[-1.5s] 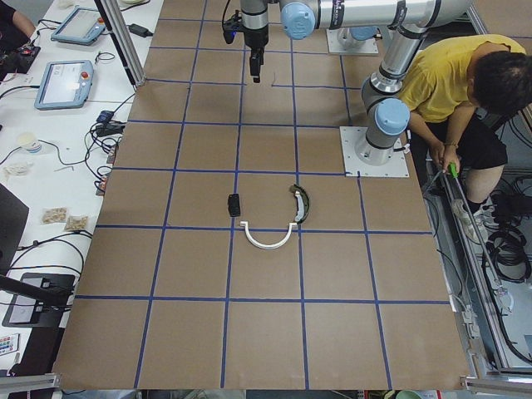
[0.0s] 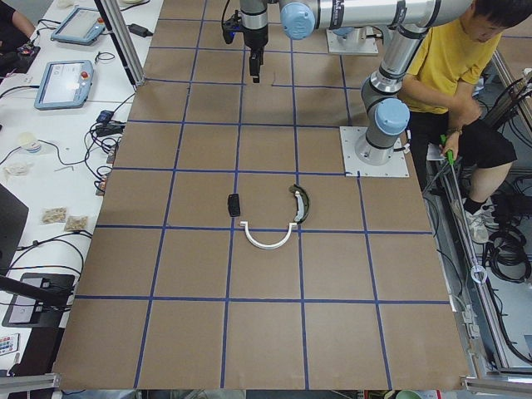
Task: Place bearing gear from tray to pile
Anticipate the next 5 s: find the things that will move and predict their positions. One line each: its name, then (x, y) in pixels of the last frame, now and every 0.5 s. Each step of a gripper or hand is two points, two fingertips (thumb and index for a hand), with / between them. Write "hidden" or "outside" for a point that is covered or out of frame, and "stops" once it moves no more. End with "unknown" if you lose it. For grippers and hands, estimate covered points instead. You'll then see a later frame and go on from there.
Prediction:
hand (person's right) on the left: (477, 108)/(474, 119) (486, 78)/(487, 83) (495, 49)/(501, 48) (501, 27)/(510, 22) (501, 27)/(510, 21) (501, 28)/(510, 22) (501, 32)/(509, 30) (498, 35)/(506, 39) (490, 29)/(499, 31) (487, 27)/(498, 31) (485, 25)/(497, 31)
robot's right gripper: outside outside outside outside outside outside outside outside outside (236, 27)/(237, 24) (250, 74)/(251, 71)

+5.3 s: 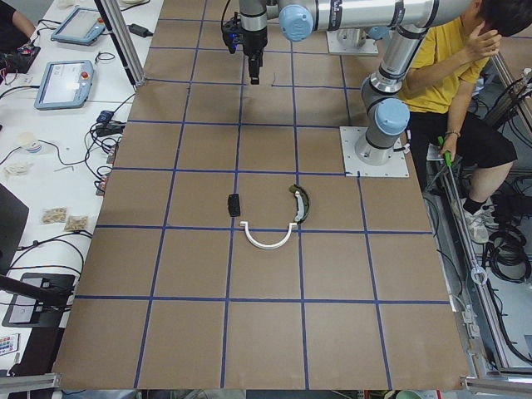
small black bearing gear: hidden (254, 89) (254, 89) (254, 89) (254, 89) (254, 89) (254, 89) (254, 89) (241, 96) (228, 105) (233, 167)
green-handled reacher tool: (461, 210) (461, 210) (461, 210) (461, 210) (467, 210) (472, 210) stops
hand (person's right) on the left: (483, 23)/(497, 32) (488, 30)/(500, 35) (491, 34)/(501, 39) (494, 38)/(502, 43) (488, 49)/(496, 53) (481, 61)/(489, 64) (477, 70)/(484, 72) (476, 72)/(484, 76) (480, 74)/(490, 78) (484, 77)/(496, 81) (472, 104)/(473, 119)
hand (person's left) on the right: (441, 155)/(447, 161) (441, 155)/(447, 161) (441, 155)/(448, 161) (442, 155)/(448, 161) (450, 155)/(457, 162) (458, 156)/(466, 162) (464, 156)/(472, 162) stops
robot's left gripper: (256, 85)/(259, 69) (253, 89)/(256, 72) (243, 88)/(248, 72) (242, 86)/(249, 73) (245, 92)/(253, 80) (247, 95)/(255, 84) (250, 95)/(255, 88) (252, 95)/(256, 89) (249, 92)/(251, 89) (228, 109)/(230, 106) (233, 168)/(234, 163)
robot's right gripper: (255, 83)/(255, 80) (246, 78)/(247, 69) (234, 27)/(236, 18) outside outside outside outside outside outside outside outside

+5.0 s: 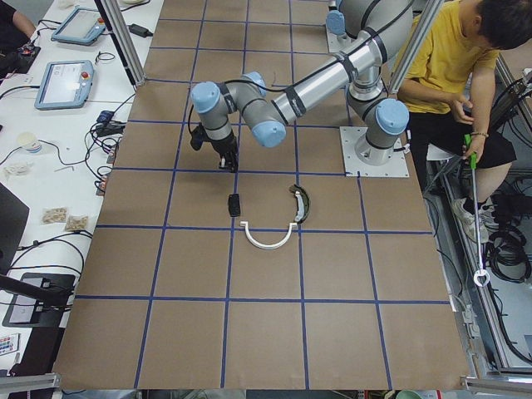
small black bearing gear: (233, 170) (251, 202) (256, 210) (259, 216) stops
small black bearing gear: hidden (229, 14) (242, 48) (256, 86) hidden hidden hidden hidden (258, 97) stops
green-handled reacher tool: (476, 210) (473, 210) (472, 211) (470, 211) (466, 214) (461, 217) stops
hand (person's right) on the left: (471, 106)/(472, 121) (462, 109)/(461, 117) (445, 121)/(442, 130) (427, 135)/(422, 144) (436, 142)/(431, 150) (445, 148)/(439, 155) stops
hand (person's left) on the right: (464, 156)/(472, 162) (461, 156)/(468, 163) (458, 155)/(466, 162) (455, 155)/(463, 160) (450, 155)/(455, 161) (445, 155)/(447, 162) stops
robot's left gripper: (234, 171)/(235, 166) (254, 205)/(254, 199) (258, 213)/(258, 207) (259, 215)/(259, 207) (254, 216)/(256, 194) (226, 164)/(232, 146) (226, 112)/(235, 97) (242, 93)/(251, 80) (250, 98)/(259, 85) (253, 102)/(261, 89) (255, 102)/(261, 93)
robot's right gripper: outside (229, 12)/(231, 9) (242, 65)/(243, 62) (256, 88)/(257, 85) (246, 76)/(248, 67) (238, 17)/(240, 7) outside outside outside outside outside

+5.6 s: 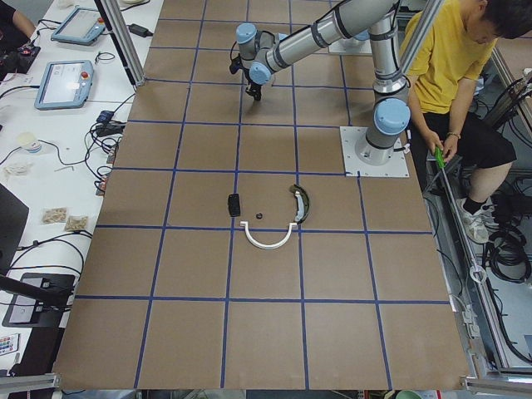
small black bearing gear: (258, 97) (242, 97) (230, 141) (237, 168) (249, 192) (257, 206) (260, 206) stops
robot's left gripper: (257, 100)/(259, 97) (245, 98)/(247, 94) (228, 142)/(229, 137) (243, 196)/(244, 190) (255, 207)/(255, 202) (258, 210)/(258, 204) (260, 213)/(260, 207) (260, 217)/(260, 199) (250, 204)/(252, 183) (231, 146)/(236, 126) (242, 93)/(245, 73)

